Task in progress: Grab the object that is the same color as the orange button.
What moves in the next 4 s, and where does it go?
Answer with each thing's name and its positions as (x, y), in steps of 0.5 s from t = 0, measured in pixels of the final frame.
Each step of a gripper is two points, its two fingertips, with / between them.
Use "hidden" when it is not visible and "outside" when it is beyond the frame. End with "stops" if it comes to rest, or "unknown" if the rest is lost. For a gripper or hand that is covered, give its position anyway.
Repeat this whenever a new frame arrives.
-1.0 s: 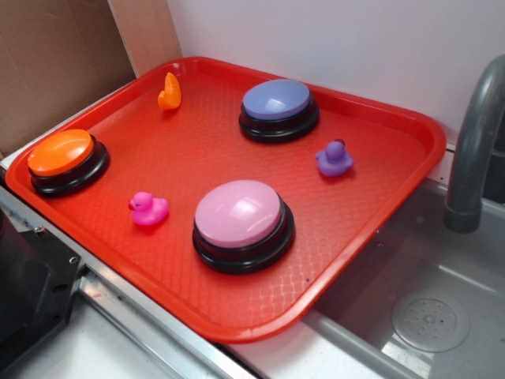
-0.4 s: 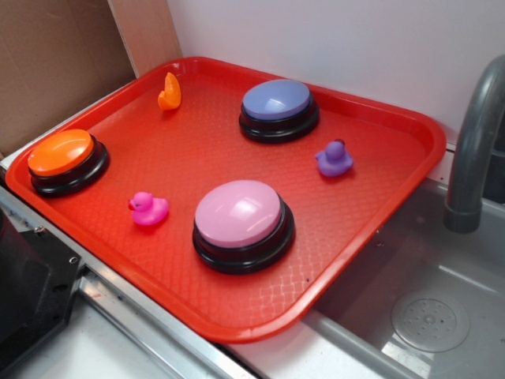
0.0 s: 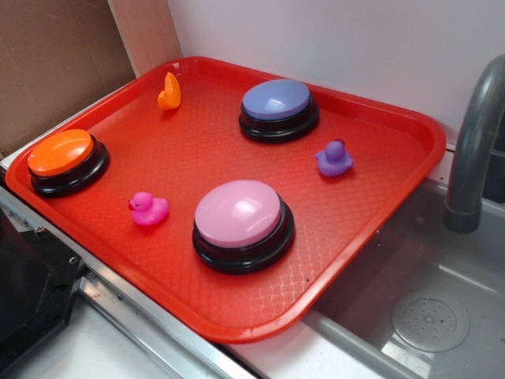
orange rubber duck: (170, 92) (170, 92) (170, 92) (170, 92) (170, 92) (168, 93) (161, 96) (156, 25) hidden
robot's right gripper: outside (91, 40)/(140, 48) (130, 64)/(178, 72) (132, 73)/(178, 76) (131, 90)/(177, 93) (144, 109)/(179, 113) (151, 116)/(171, 119) (130, 58)/(146, 66) (69, 3)/(86, 12)

